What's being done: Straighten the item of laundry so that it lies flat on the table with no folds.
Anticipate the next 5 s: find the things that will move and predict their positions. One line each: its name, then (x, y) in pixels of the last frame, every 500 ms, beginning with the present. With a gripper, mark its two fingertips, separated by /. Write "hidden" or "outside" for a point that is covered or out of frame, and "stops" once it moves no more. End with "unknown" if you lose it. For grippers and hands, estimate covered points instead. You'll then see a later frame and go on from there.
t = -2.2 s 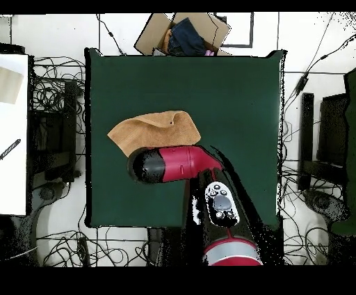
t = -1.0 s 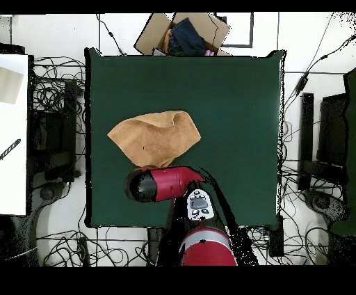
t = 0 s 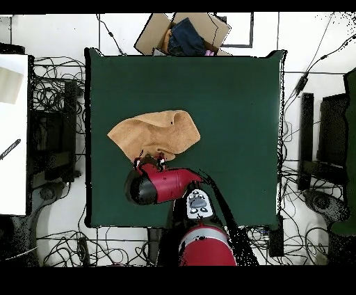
gripper: (149, 155)/(159, 154) (148, 148)/(159, 147) (152, 149)/(163, 148) (156, 151)/(168, 150) (159, 149)/(171, 149) (154, 145)/(166, 145) (152, 147)/(163, 146) (155, 149)/(166, 148) (156, 152)/(167, 151) (154, 156)/(165, 155) (154, 155)/(164, 154)

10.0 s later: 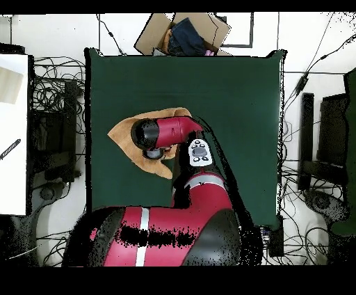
orange towel: (156, 139) (156, 139) (156, 139) (155, 130) (155, 120) (154, 114) stops
gripper: (157, 150)/(167, 149) (157, 150)/(167, 149) (157, 149)/(167, 148) (158, 139)/(168, 138) (159, 126)/(169, 125) (158, 119)/(168, 118) (156, 121)/(166, 120) (154, 128)/(164, 127) (159, 131)/(169, 130) (171, 126)/(182, 126) (168, 128)/(179, 128)

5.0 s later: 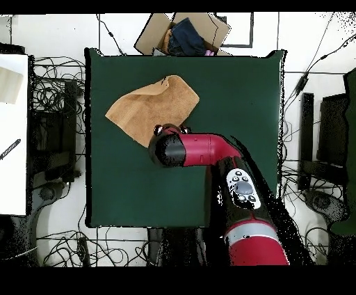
gripper: (168, 128)/(179, 128) (156, 127)/(167, 128) (150, 127)/(161, 128) (147, 125)/(158, 126) (150, 123)/(161, 124) (155, 126)/(166, 127) (159, 128)/(169, 128) (157, 132)/(167, 132) (153, 140)/(163, 140) (154, 143)/(164, 143) (158, 145)/(168, 145)

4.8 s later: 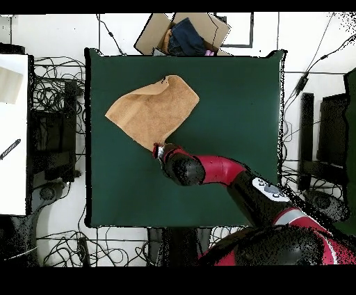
orange towel: (154, 114) (154, 114) (154, 114) (154, 113) (153, 112) (153, 112) (156, 120) (159, 131) (161, 136) (162, 139) (162, 145)
gripper: (157, 144)/(166, 145) (160, 144)/(170, 145) (160, 145)/(170, 146) (161, 146)/(164, 146) (159, 144)/(159, 144) (159, 145)/(159, 145) (161, 152)/(161, 152) (166, 164)/(166, 164) (168, 169)/(168, 169) (168, 173)/(168, 173) (168, 181)/(168, 181)

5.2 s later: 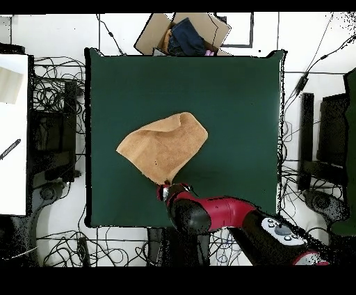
orange towel: (162, 147) (163, 159) (164, 163) stops
gripper: (168, 183)/(168, 183) (166, 191)/(166, 191) (168, 197)/(169, 196) (166, 198)/(177, 197) (168, 200)/(179, 199) (166, 193)/(177, 192) (169, 179)/(180, 178) (172, 164)/(183, 164) (171, 162)/(181, 161) stops

